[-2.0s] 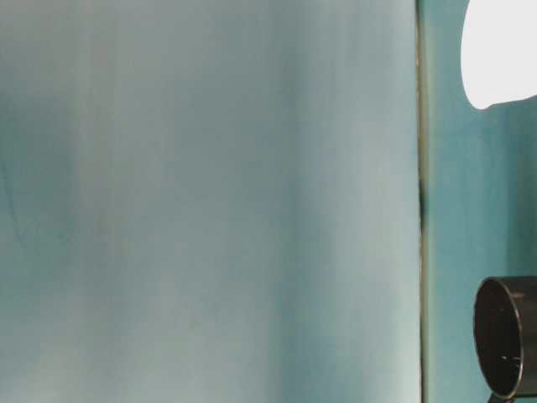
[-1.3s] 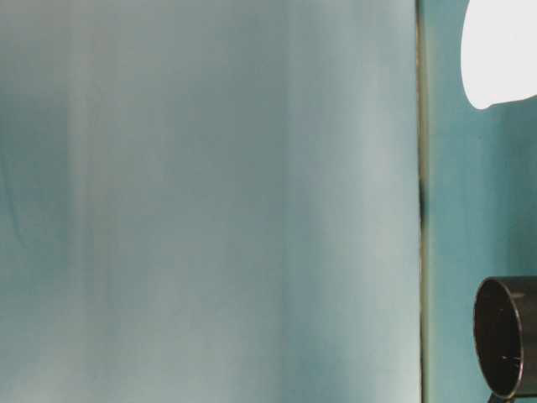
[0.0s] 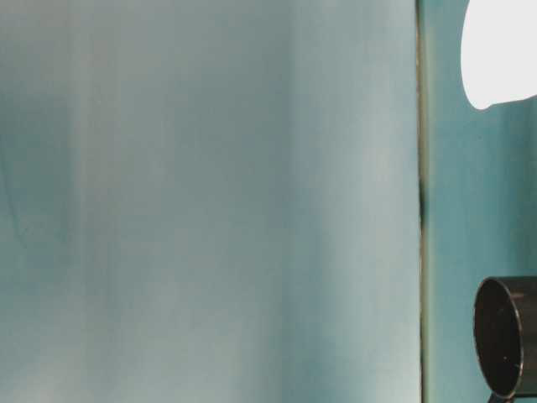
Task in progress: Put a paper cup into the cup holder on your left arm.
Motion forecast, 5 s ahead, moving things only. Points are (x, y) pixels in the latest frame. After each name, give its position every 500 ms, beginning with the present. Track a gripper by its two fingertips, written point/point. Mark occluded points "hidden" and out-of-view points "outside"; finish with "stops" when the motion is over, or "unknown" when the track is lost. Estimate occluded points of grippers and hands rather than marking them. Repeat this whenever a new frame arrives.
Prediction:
black mug-shaped cup holder: (514, 336) (514, 336) (514, 336) (514, 332) (514, 327) (498, 284) (495, 218) (500, 182) (506, 170) (511, 163) (513, 173)
left gripper: outside outside outside outside (520, 401)/(506, 398) (478, 348)/(466, 343) (462, 275)/(452, 269) (472, 239)/(463, 234) (487, 228)/(478, 223) (507, 228)/(493, 223) (527, 244)/(511, 240)

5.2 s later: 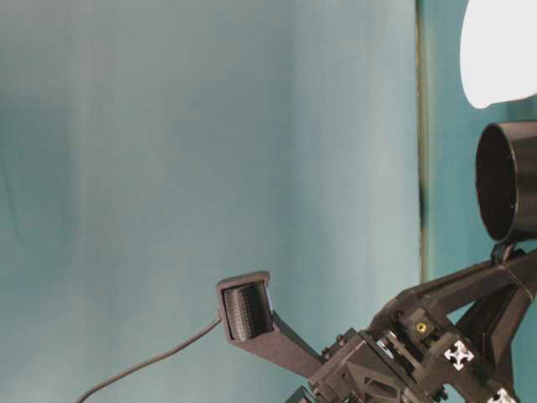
white paper cup: (504, 50) (504, 50) (504, 50) (504, 50) (504, 50) (504, 50) (503, 47) (501, 39) (480, 40) (377, 80) (376, 144)
left gripper: (535, 253)/(520, 250) (534, 256)/(508, 253) (513, 286)/(477, 277) (486, 335)/(451, 318) (485, 344)/(450, 326) (486, 344)/(451, 327) (487, 345)/(453, 327) (492, 345)/(456, 327) (495, 345)/(459, 328) (493, 343)/(461, 328) (489, 338)/(457, 324)
right gripper: outside outside outside outside (428, 38)/(422, 45) (488, 56)/(482, 63) (503, 53)/(498, 59) (499, 35)/(494, 41) (470, 28)/(469, 34) (327, 70)/(340, 79) (325, 132)/(340, 142)

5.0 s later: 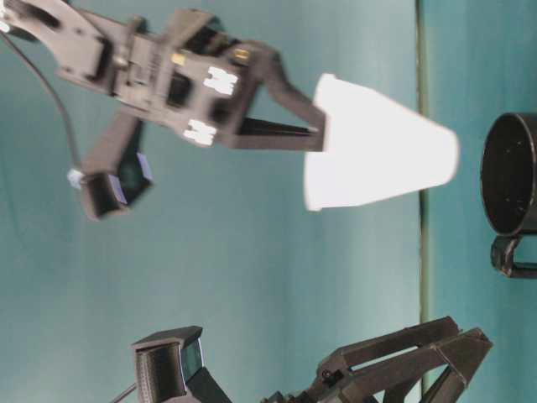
white paper cup: (376, 146) (410, 153) (444, 160) (473, 166) (476, 169) (479, 172) stops
left gripper: (488, 338)/(456, 324) (490, 339)/(458, 325) (491, 340)/(459, 326) (492, 340)/(460, 327) (491, 338)/(459, 326) (491, 338)/(459, 326) (492, 339)/(460, 327) (496, 342)/(463, 329) (498, 344)/(465, 331) (499, 344)/(466, 331) (507, 346)/(473, 333)
right gripper: (326, 134)/(340, 144) (371, 144)/(379, 152) (417, 154)/(418, 159) (456, 161)/(450, 165) (461, 161)/(455, 166) (466, 163)/(458, 167) (456, 157)/(448, 163) (425, 128)/(417, 135) (416, 51)/(401, 62) (421, 11)/(403, 26) (424, 2)/(407, 17)

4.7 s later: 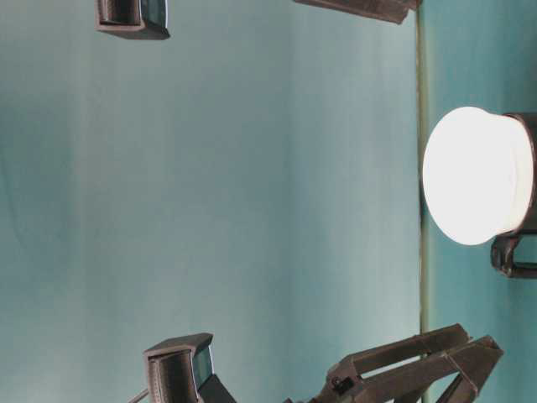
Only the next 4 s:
left gripper: (499, 344)/(467, 332) (512, 347)/(477, 333) (513, 347)/(479, 334) (510, 343)/(476, 331) (508, 341)/(475, 329) (509, 341)/(476, 329) (507, 339)/(474, 327) (502, 333)/(469, 322) (503, 333)/(471, 322)
right gripper: (420, 3)/(404, 18) (426, 1)/(409, 17) (430, 1)/(412, 16) (434, 0)/(416, 14) (436, 0)/(419, 14) (437, 0)/(419, 15) (438, 2)/(420, 17) (443, 5)/(422, 20) (443, 5)/(422, 20)

